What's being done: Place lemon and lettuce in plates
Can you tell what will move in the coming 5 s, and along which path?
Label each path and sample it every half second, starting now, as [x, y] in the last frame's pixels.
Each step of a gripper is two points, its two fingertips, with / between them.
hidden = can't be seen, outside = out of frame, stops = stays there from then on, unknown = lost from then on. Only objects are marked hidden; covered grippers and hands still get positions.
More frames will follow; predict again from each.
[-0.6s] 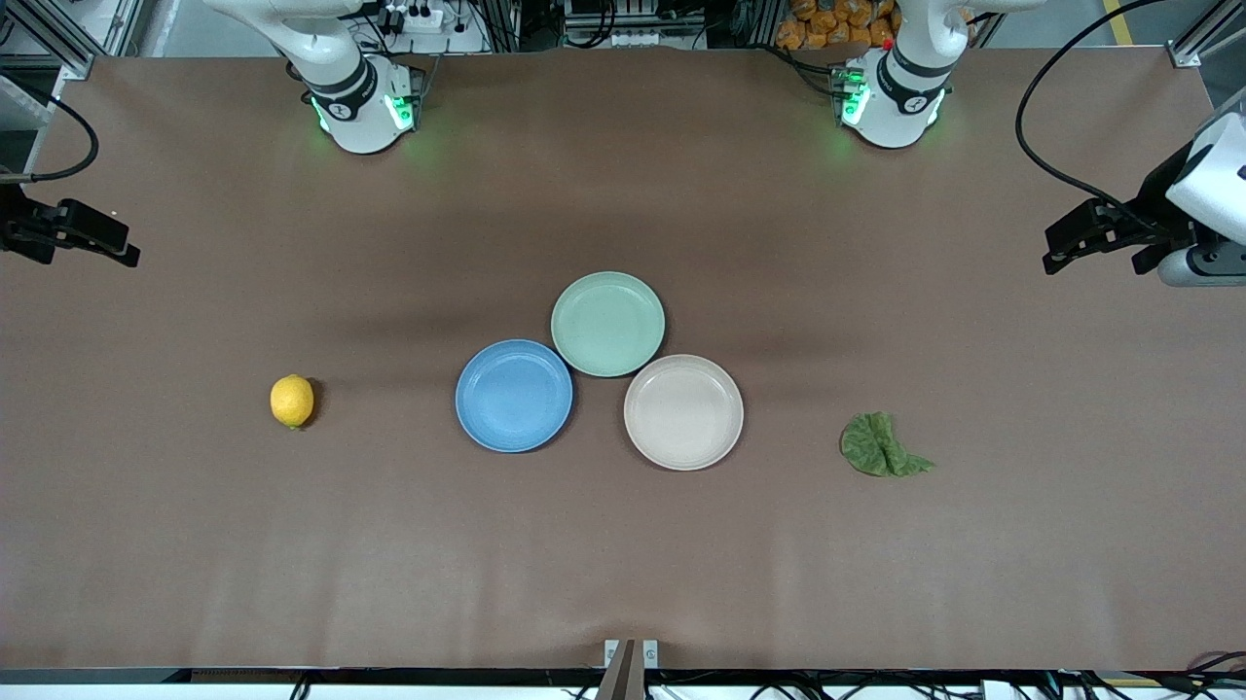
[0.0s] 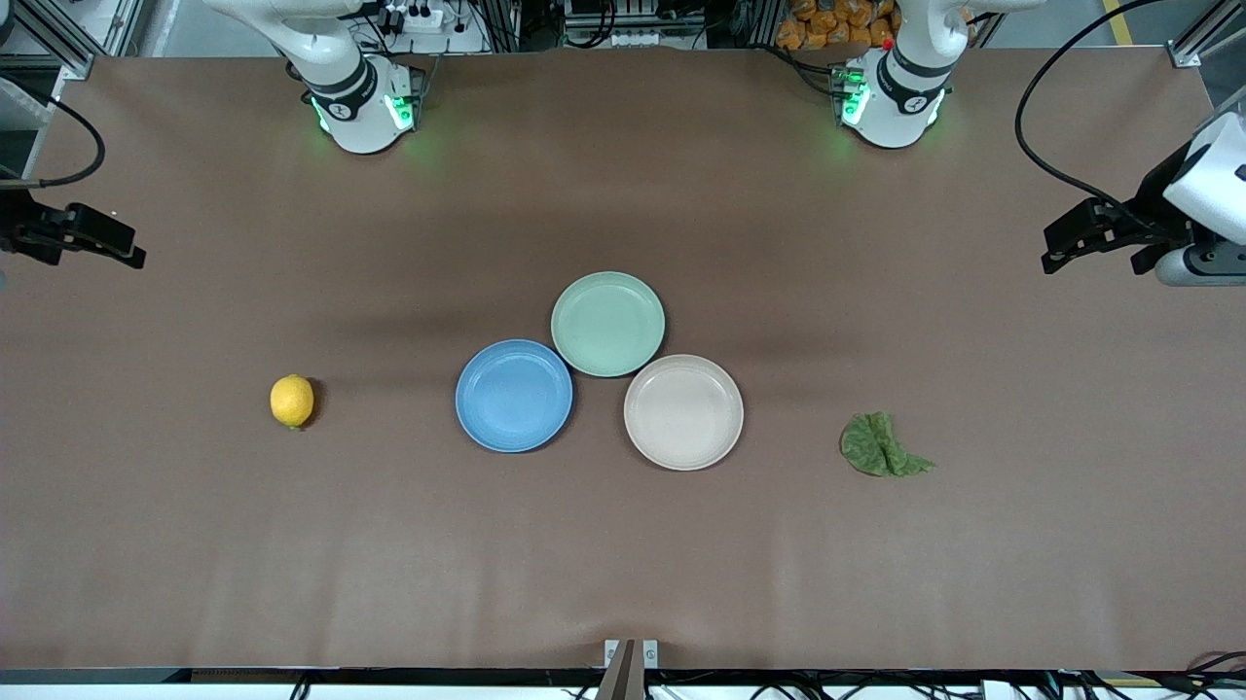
yellow lemon: [292, 401] [292, 401] [292, 401] [292, 401] [292, 401] [292, 401] [292, 401] [293, 401] [298, 402] [310, 399] [376, 387]
green lettuce leaf: [880, 447] [880, 447] [880, 447] [880, 447] [880, 447] [880, 447] [880, 447] [880, 447] [880, 444] [870, 443] [821, 426]
robot's left gripper: [1047, 269]/[1128, 268] [1004, 316]/[1078, 315] [962, 377]/[1029, 372] [929, 432]/[984, 412] [891, 460]/[935, 431] [875, 456]/[918, 428] [864, 459]/[906, 432] [861, 459]/[903, 433] [869, 458]/[885, 448] [873, 454]/[874, 453] [851, 446]/[853, 445]
robot's right gripper: [65, 259]/[142, 261] [136, 289]/[207, 291] [216, 324]/[279, 327] [255, 348]/[311, 352] [257, 375]/[310, 376] [250, 400]/[301, 401] [259, 407]/[308, 408] [270, 407]/[312, 411] [285, 408]/[316, 412] [285, 404]/[318, 408] [338, 393]/[372, 397]

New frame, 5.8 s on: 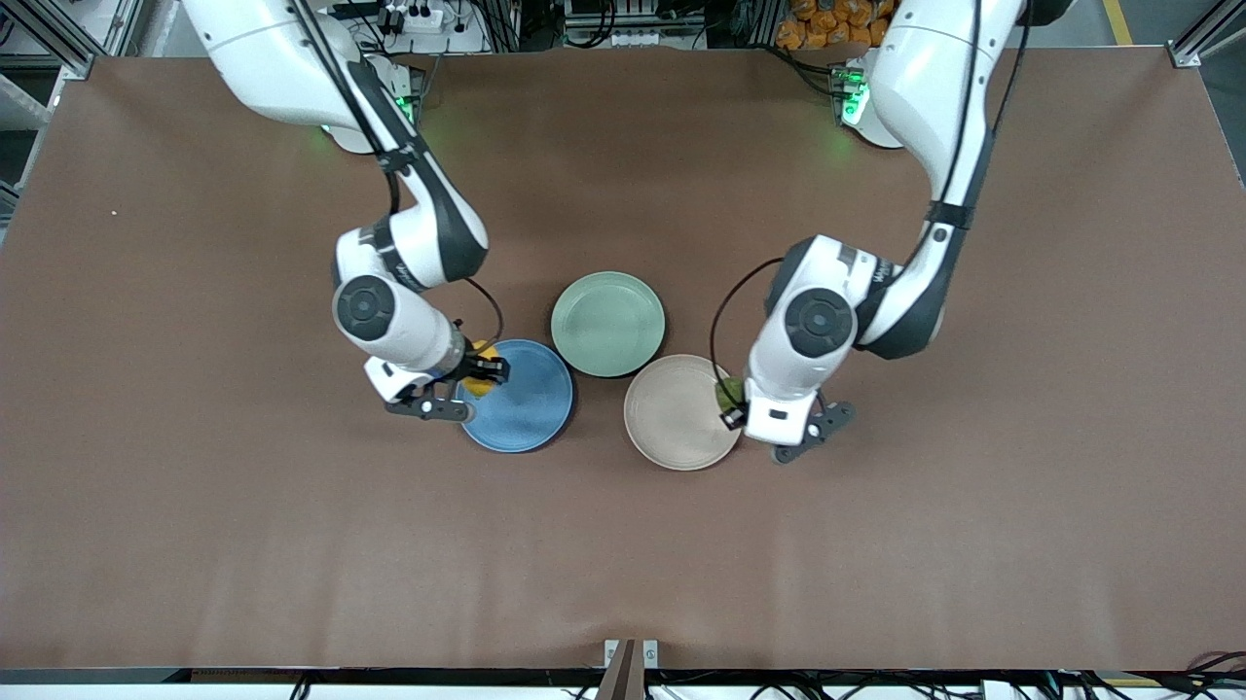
yellow lemon: [481, 369] [494, 383] stops
green lettuce leaf: [744, 399] [707, 399] [697, 409] stops
robot's left gripper: [749, 416]/[751, 415] [702, 404]/[705, 403] [684, 413]/[719, 393] [752, 444]/[796, 413] [860, 463]/[904, 431] [939, 428]/[988, 402] [952, 356]/[1004, 334] [988, 343]/[1043, 321] [1025, 319]/[1096, 310] [1006, 267]/[1086, 265] [1016, 257]/[1100, 255]
robot's right gripper: [464, 375]/[498, 378] [481, 390]/[514, 393] [489, 392]/[521, 396] [477, 399]/[520, 406] [461, 403]/[512, 413] [377, 390]/[433, 395] [261, 376]/[320, 378] [180, 344]/[245, 349] [113, 292]/[189, 298] [46, 249]/[131, 256] [39, 232]/[120, 238]

